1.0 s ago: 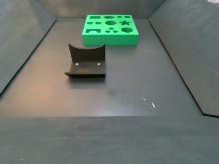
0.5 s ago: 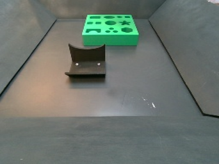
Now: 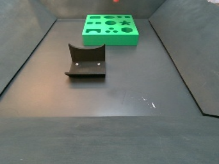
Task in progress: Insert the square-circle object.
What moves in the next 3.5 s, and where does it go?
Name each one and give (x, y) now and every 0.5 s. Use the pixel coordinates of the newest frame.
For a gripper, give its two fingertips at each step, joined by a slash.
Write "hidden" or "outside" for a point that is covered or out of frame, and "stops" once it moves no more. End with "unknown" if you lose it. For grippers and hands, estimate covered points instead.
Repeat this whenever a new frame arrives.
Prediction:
red square-circle peg: (116, 0) (118, 1) (120, 2) (123, 3) (125, 5) (124, 8) (124, 13) (125, 15)
robot gripper: outside outside outside (122, 1)/(121, 0) (124, 3)/(123, 2) (123, 7)/(123, 5) (123, 13)/(123, 11) (124, 15)/(123, 13)

